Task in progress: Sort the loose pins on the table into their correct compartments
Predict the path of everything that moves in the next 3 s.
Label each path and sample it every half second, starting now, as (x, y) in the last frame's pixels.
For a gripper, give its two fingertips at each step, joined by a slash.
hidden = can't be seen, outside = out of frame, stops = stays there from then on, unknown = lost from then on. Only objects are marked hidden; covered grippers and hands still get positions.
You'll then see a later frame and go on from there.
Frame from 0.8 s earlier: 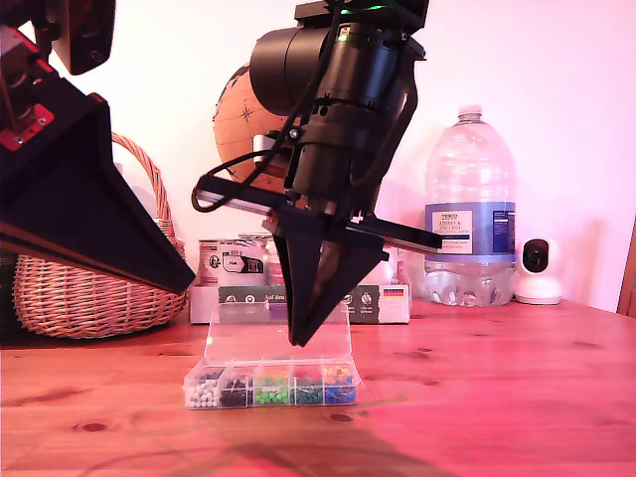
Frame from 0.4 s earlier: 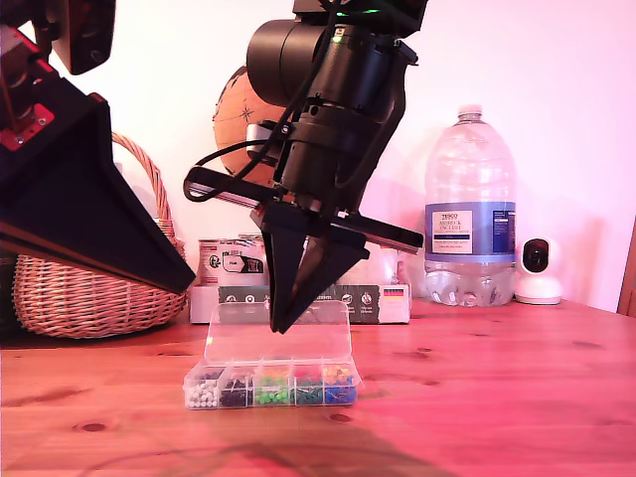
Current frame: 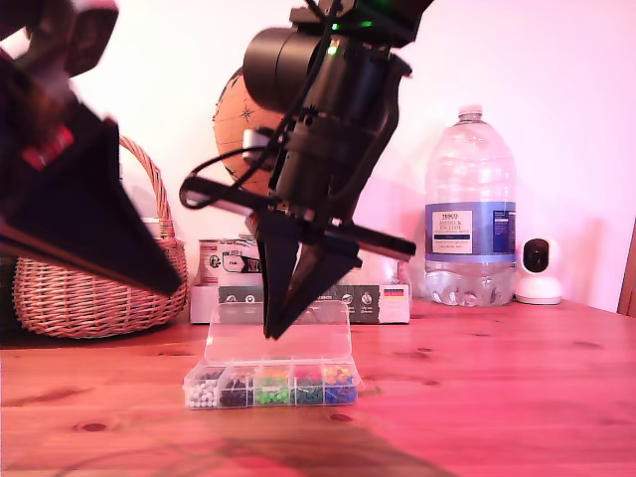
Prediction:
robot's left gripper: (175, 289)/(175, 289) (155, 295)/(155, 295) (150, 299)/(151, 299) (147, 304)/(147, 304) (144, 307)/(144, 307) (156, 270)/(156, 270) (125, 117)/(125, 117)
robot's right gripper: (269, 336)/(271, 337) (267, 361)/(269, 361) (267, 358)/(269, 359) (266, 358)/(273, 360) (267, 357)/(268, 358) (275, 177)/(276, 177) (371, 88)/(372, 89)

